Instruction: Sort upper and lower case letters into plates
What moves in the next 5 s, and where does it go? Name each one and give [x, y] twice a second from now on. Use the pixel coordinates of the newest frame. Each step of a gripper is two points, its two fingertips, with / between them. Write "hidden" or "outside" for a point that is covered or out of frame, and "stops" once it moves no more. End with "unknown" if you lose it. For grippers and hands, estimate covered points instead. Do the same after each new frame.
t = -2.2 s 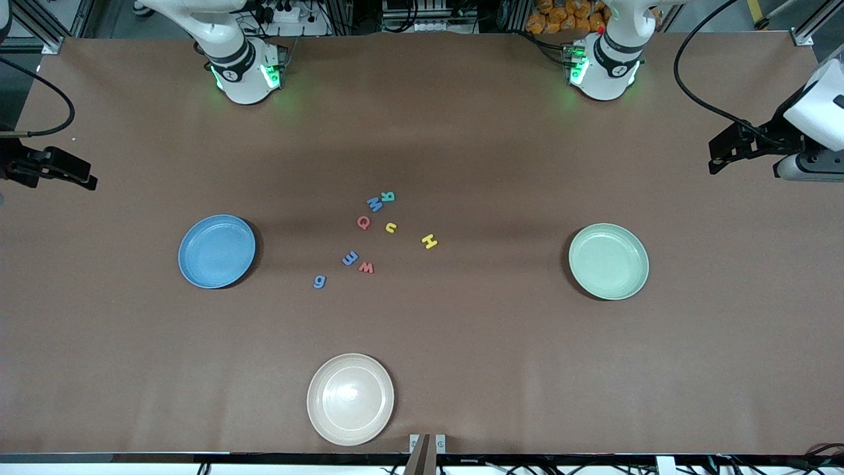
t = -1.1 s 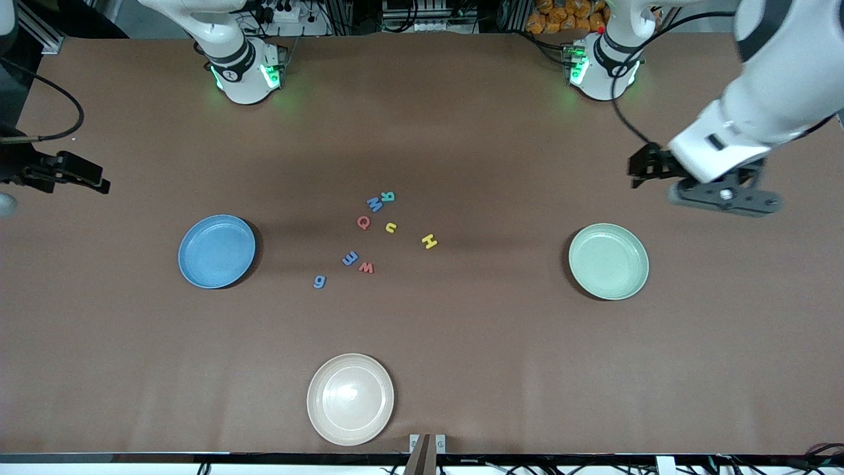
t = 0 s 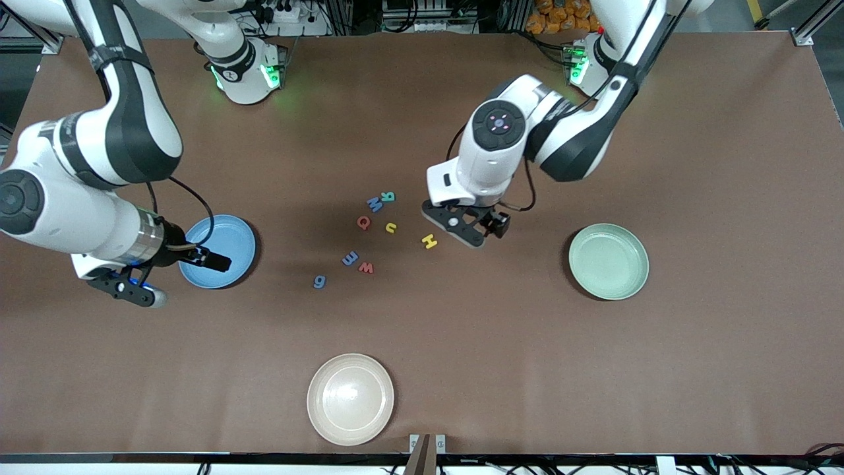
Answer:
yellow letter H: [430, 241] [430, 241] [430, 241] [430, 241] [430, 241] [430, 243] [440, 249] [481, 265] hidden hidden [587, 263]
robot's left gripper: [450, 210]/[484, 233] [424, 224]/[453, 246] [414, 223]/[438, 245] [418, 231]/[436, 248] [421, 233]/[435, 248] [423, 235]/[435, 248] [431, 248]/[439, 256] [502, 262]/[514, 268] [595, 268]/[607, 273] [591, 255]/[603, 259] [587, 254]/[616, 262]
robot's right gripper: [190, 252]/[228, 265] [209, 255]/[245, 271] [212, 255]/[248, 271] [226, 257]/[261, 274] [248, 260]/[281, 277] [273, 258]/[305, 277] [295, 255]/[323, 276] [309, 250]/[336, 271] [329, 247]/[354, 269] [335, 242]/[359, 263] [335, 241]/[359, 262]

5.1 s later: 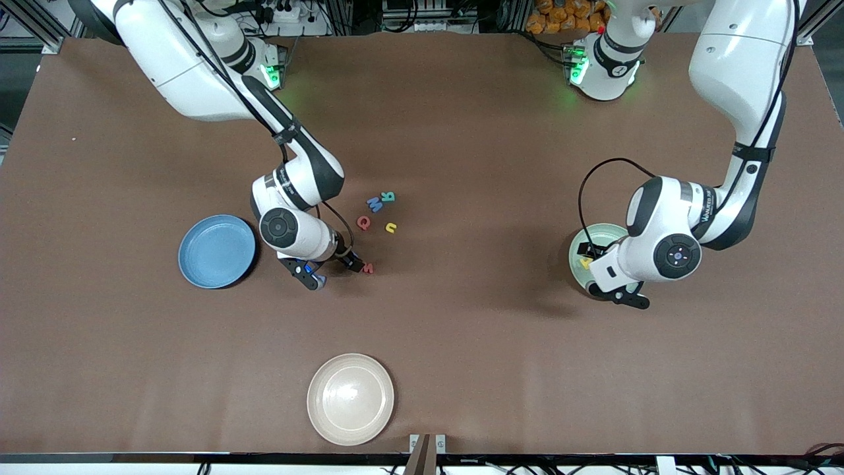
blue lowercase m: [350, 259] [350, 259] [350, 259] [350, 259] [350, 259] [350, 259] [341, 259] [308, 258] [242, 250] [223, 252] [228, 255]
robot's left gripper: [586, 254]/[619, 263] [575, 255]/[612, 266] [518, 240]/[556, 250] [490, 228]/[526, 242] [473, 223]/[508, 240] [471, 226]/[506, 242] [466, 224]/[501, 241] [453, 212]/[484, 234] [432, 207]/[452, 237] [418, 194]/[425, 226] [406, 181]/[407, 212]
robot's right gripper: [335, 241]/[358, 262] [333, 240]/[357, 261] [335, 242]/[357, 261] [339, 245]/[356, 260] [342, 248]/[353, 258] [344, 251]/[351, 257] [344, 251]/[351, 257] [304, 250]/[312, 256] [235, 245]/[244, 249] [216, 248]/[225, 251] [209, 250]/[228, 256]

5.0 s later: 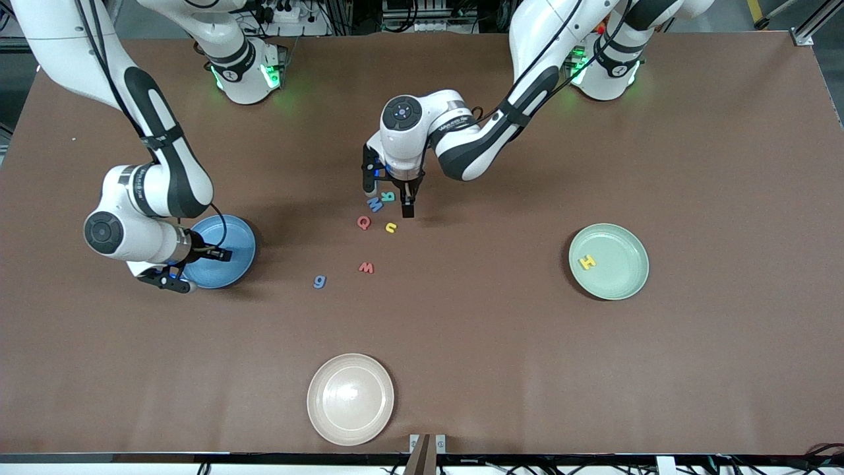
teal letter R: [388, 197] [388, 197] [388, 197] [388, 197] [388, 197] hidden hidden hidden hidden hidden [620, 261]
robot's left gripper: [406, 181]/[408, 212] [399, 183]/[402, 214] [390, 179]/[393, 205] [386, 184]/[389, 207] [385, 190]/[387, 202] [398, 197]/[399, 206] [442, 215]/[447, 225] [549, 237]/[559, 245] [614, 239]/[625, 243] [613, 238]/[632, 245] [622, 249]/[662, 263]
robot's right gripper: [211, 250]/[228, 254] [203, 268]/[239, 269] [247, 288]/[283, 285] [281, 295]/[316, 293] [292, 288]/[326, 291] [300, 280]/[332, 284] [305, 274]/[337, 278] [307, 274]/[335, 278] [306, 277]/[335, 280] [307, 278]/[333, 280] [312, 280]/[328, 281]

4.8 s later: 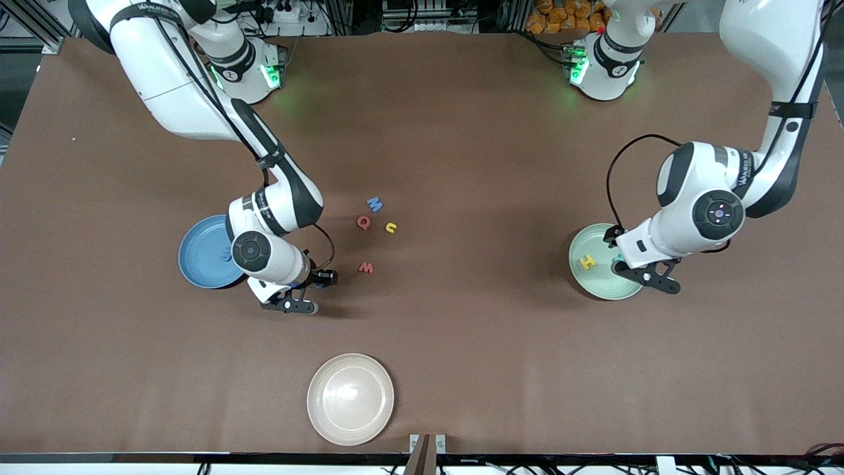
blue letter g: [319, 281] [319, 281] [318, 281] [267, 270] [216, 258] [216, 254] [216, 253] hidden hidden hidden hidden
robot's left gripper: [613, 246]/[645, 258] [629, 249]/[672, 264] [618, 248]/[662, 264] [588, 241]/[633, 257] [546, 227]/[591, 241] [463, 199]/[505, 208] [406, 184]/[442, 195] [361, 170]/[392, 189] [357, 184]/[381, 206] [359, 191]/[377, 210] [363, 190]/[378, 208]
robot's right gripper: [308, 279]/[331, 281] [315, 281]/[326, 282] [314, 281]/[324, 282] [265, 275]/[275, 275] [213, 256]/[222, 256] [206, 250]/[226, 251] [209, 255]/[242, 259] [253, 265]/[284, 279] [294, 277]/[322, 297] [293, 280]/[318, 303] [286, 280]/[310, 304]

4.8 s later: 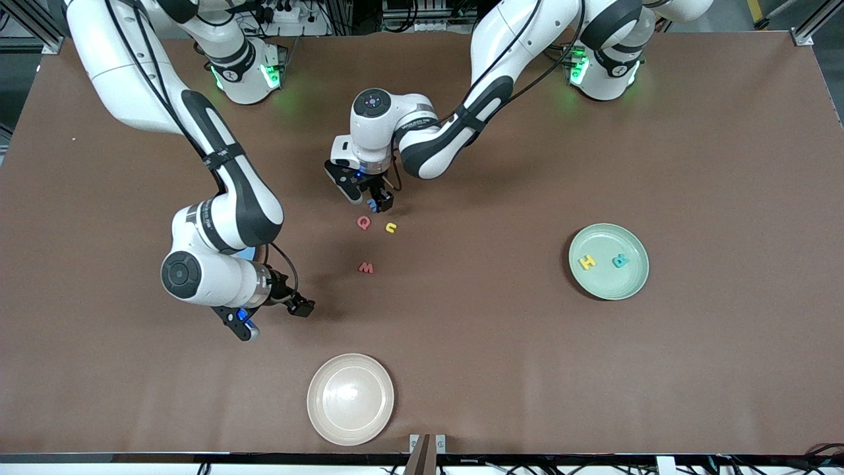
robot's left gripper: [362, 190]/[378, 209] [365, 189]/[379, 207] [367, 191]/[380, 207] [368, 195]/[377, 207] [367, 200]/[375, 210] [383, 202]/[394, 210] [424, 224]/[439, 232] [490, 235]/[508, 241] [546, 234]/[564, 237] [576, 234]/[594, 236] [599, 238]/[615, 238]
robot's right gripper: [287, 280]/[312, 304] [285, 280]/[310, 304] [280, 280]/[303, 305] [281, 279]/[302, 307] [282, 279]/[301, 308] [292, 278]/[303, 312] [319, 278]/[321, 315] [346, 273]/[341, 310] [362, 258]/[356, 293] [364, 257]/[357, 291] [368, 255]/[362, 288]

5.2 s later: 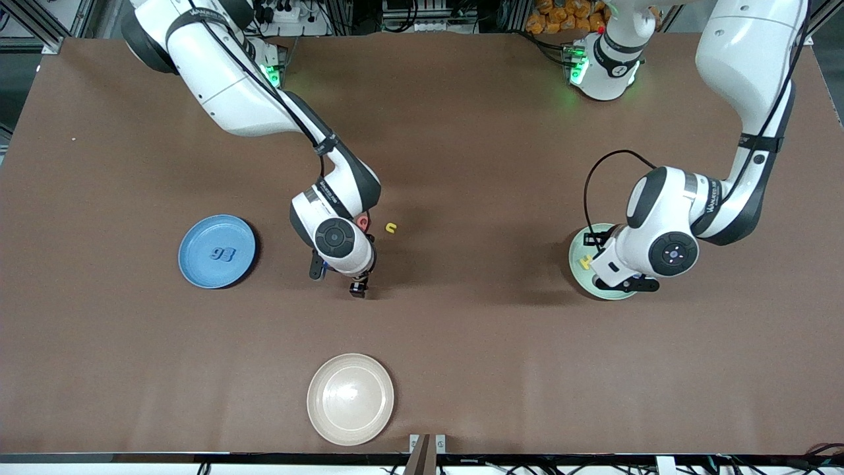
robot's left gripper: [596, 238]/[612, 238] [597, 241]/[617, 242] [611, 253]/[652, 255] [629, 243]/[678, 245] [641, 230]/[694, 231] [611, 220]/[663, 226] [518, 206]/[565, 222] [423, 201]/[466, 212] [365, 197]/[405, 201] [337, 209]/[374, 212] [336, 214]/[371, 220]
robot's right gripper: [371, 253]/[365, 286] [370, 254]/[365, 286] [370, 259]/[366, 284] [370, 265]/[368, 276] [369, 266]/[368, 276] [333, 265]/[332, 276] [273, 244]/[276, 254] [221, 236]/[225, 245] [209, 238]/[215, 249] [201, 230]/[218, 259] [198, 233]/[215, 263]

